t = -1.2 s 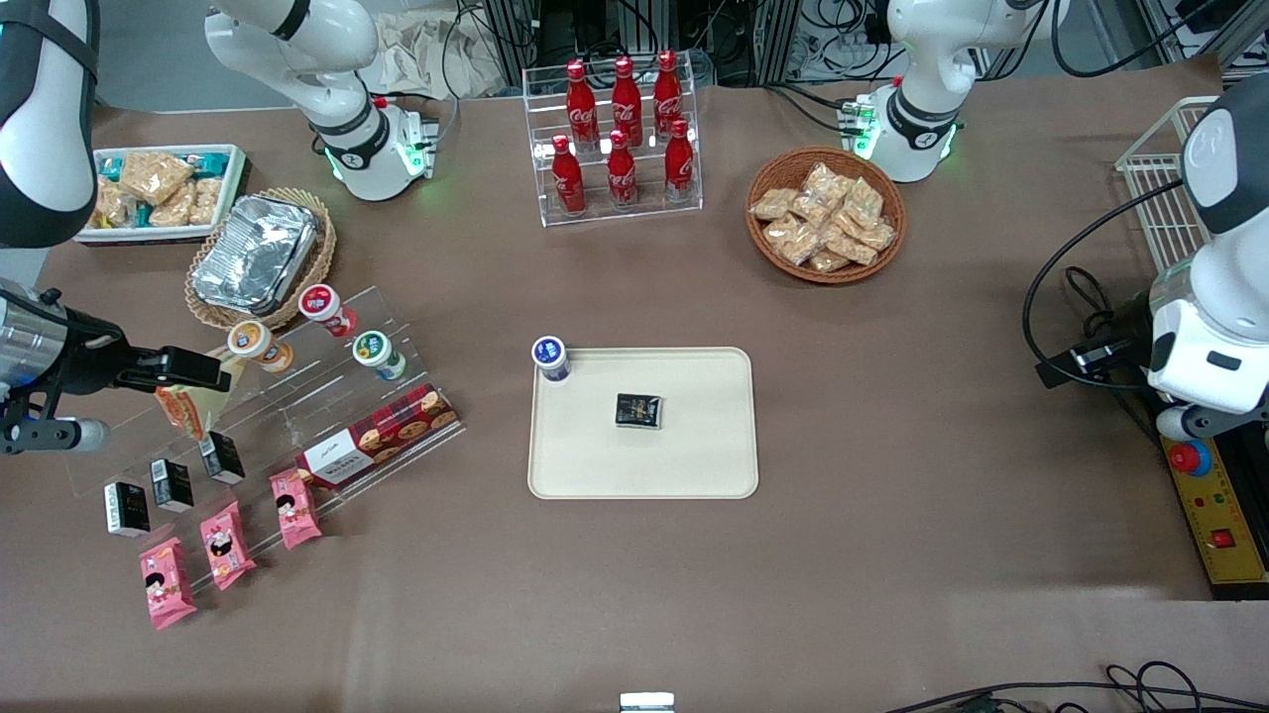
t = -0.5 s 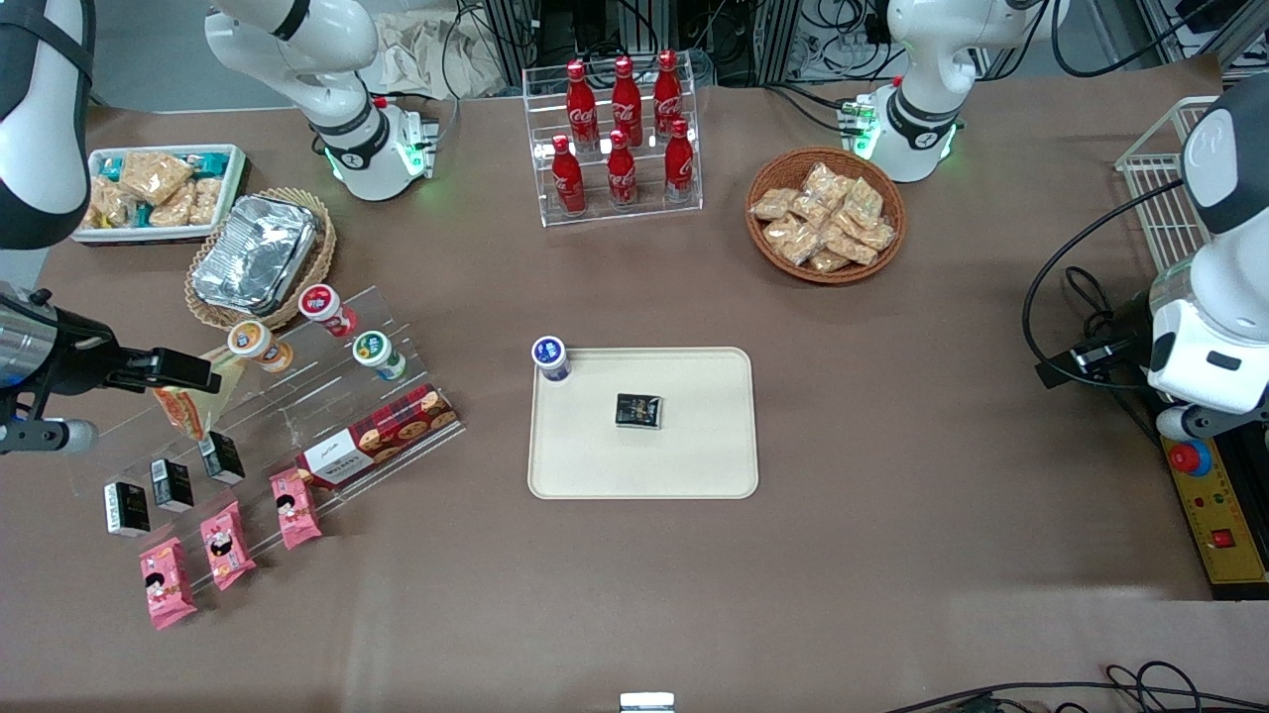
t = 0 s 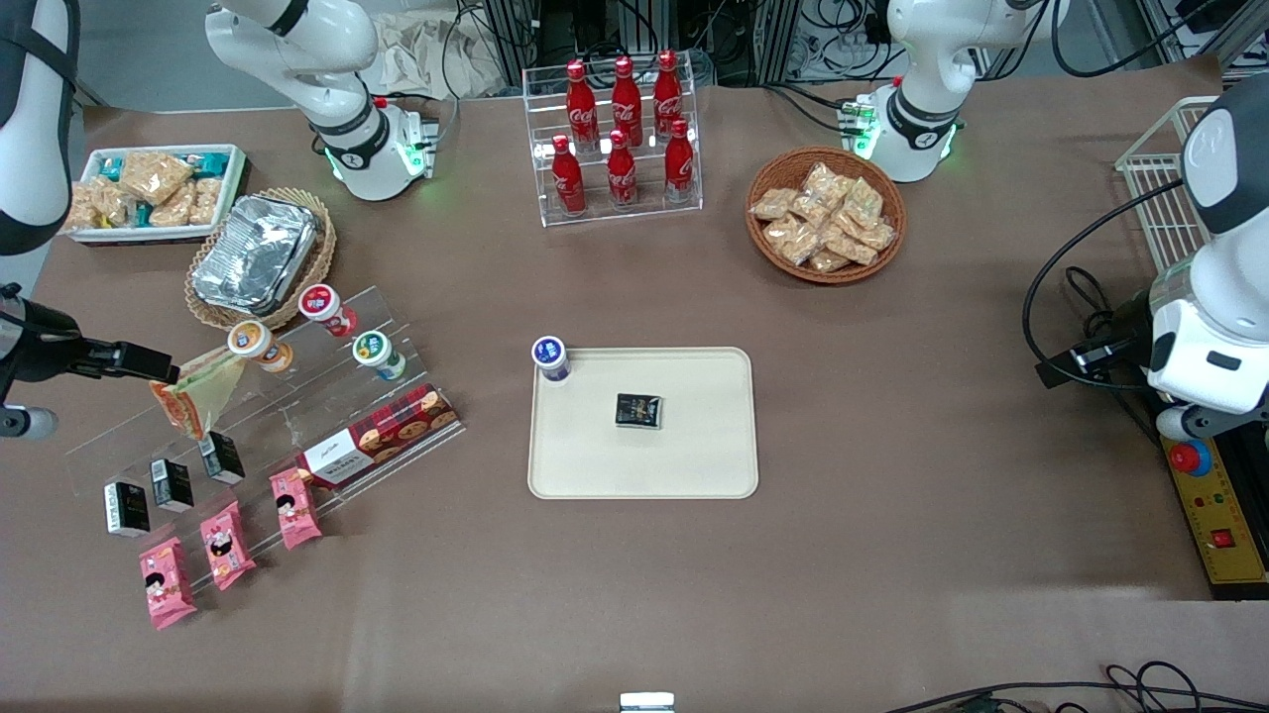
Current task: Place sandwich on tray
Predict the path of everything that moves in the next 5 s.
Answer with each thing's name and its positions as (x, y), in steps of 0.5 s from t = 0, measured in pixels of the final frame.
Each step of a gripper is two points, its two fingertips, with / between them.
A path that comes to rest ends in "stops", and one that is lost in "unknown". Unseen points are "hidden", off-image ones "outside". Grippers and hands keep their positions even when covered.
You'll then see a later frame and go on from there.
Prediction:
wrapped triangular sandwich: (198, 392) (198, 392) (198, 392) (198, 392) (186, 391) (172, 391) (307, 403) (489, 407) (623, 408) (639, 432) (613, 458)
gripper: (107, 371)/(176, 377) (125, 379)/(186, 384) (140, 383)/(199, 388) (156, 394)/(212, 399) (170, 395)/(202, 397) (117, 393)/(154, 389) (270, 403)/(307, 384) (484, 391)/(508, 363) (603, 405)/(615, 377) (621, 440)/(626, 414) (617, 461)/(620, 434)

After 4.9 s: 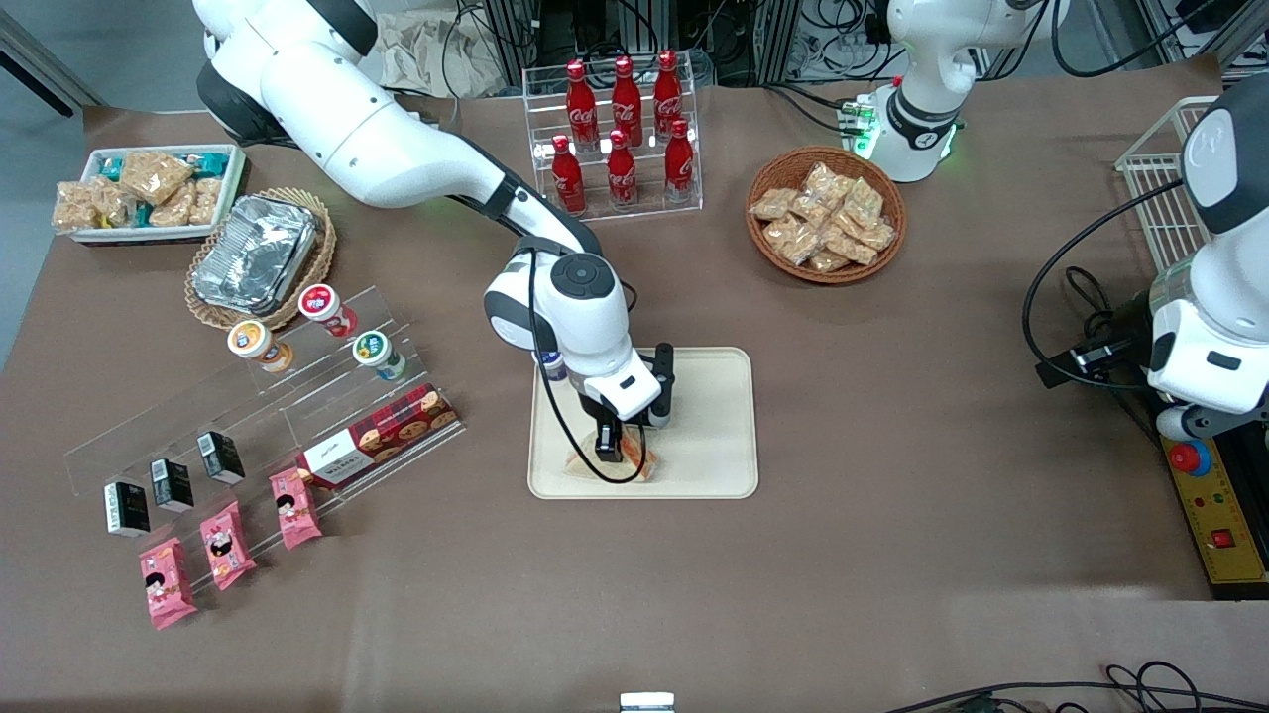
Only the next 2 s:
gripper: (616, 460)/(619, 434) (615, 470)/(627, 421) (511, 465)/(549, 412) (312, 459)/(377, 417) (178, 407)/(255, 379)

